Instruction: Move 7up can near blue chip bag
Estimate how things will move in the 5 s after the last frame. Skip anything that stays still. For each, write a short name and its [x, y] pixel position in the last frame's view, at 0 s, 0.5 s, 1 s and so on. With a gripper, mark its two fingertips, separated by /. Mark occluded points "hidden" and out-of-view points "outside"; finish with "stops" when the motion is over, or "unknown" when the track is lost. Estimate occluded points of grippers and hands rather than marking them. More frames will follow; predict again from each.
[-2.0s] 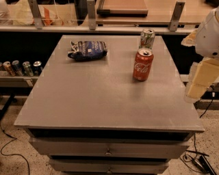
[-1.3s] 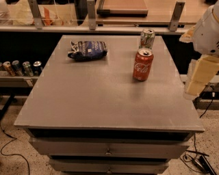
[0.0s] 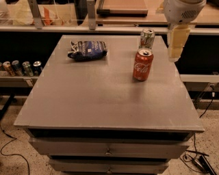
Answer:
robot gripper with yellow fingers: [173, 60]/[157, 11] [172, 59]/[156, 11] [172, 56]/[156, 10] [171, 53]/[155, 9] [170, 49]/[155, 6] [167, 47]/[153, 5] [162, 46]/[150, 6] [156, 47]/[147, 8] [152, 47]/[145, 10] [149, 48]/[145, 13] [147, 48]/[145, 14]

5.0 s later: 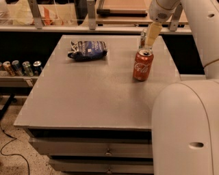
green and white 7up can: [146, 41] [146, 41] [146, 41] [146, 41] [146, 41] [146, 41] [146, 41] [146, 42] [145, 42] [144, 40] [142, 36]
robot gripper with yellow fingers: [147, 48]/[145, 14] [145, 48]/[145, 16] [143, 48]/[144, 17] [141, 48]/[143, 19] [140, 49]/[143, 21] [139, 49]/[142, 23] [138, 49]/[142, 25] [138, 46]/[141, 33] [138, 45]/[141, 35] [137, 42]/[140, 33] [135, 38]/[137, 29]

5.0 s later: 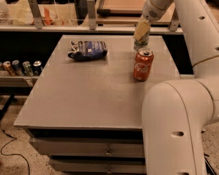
green and white 7up can: [142, 36] [138, 31] [130, 28] [120, 28] [109, 32] [104, 36] [102, 40] [103, 45] [103, 49] [103, 51] [103, 51]
robot gripper with yellow fingers: [135, 38]/[137, 29] [131, 34]/[133, 23] [124, 32]/[125, 21] [115, 32]/[116, 21] [105, 35]/[105, 24] [100, 39]/[99, 28] [99, 43]/[98, 32] [99, 48]/[98, 36] [99, 53]/[98, 41] [99, 55]/[98, 42] [99, 55]/[98, 43]

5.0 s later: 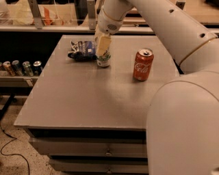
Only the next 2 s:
robot gripper with yellow fingers: [99, 55]/[98, 43] [99, 55]/[98, 43] [99, 55]/[98, 43] [100, 55]/[98, 40] [104, 59]/[99, 35]

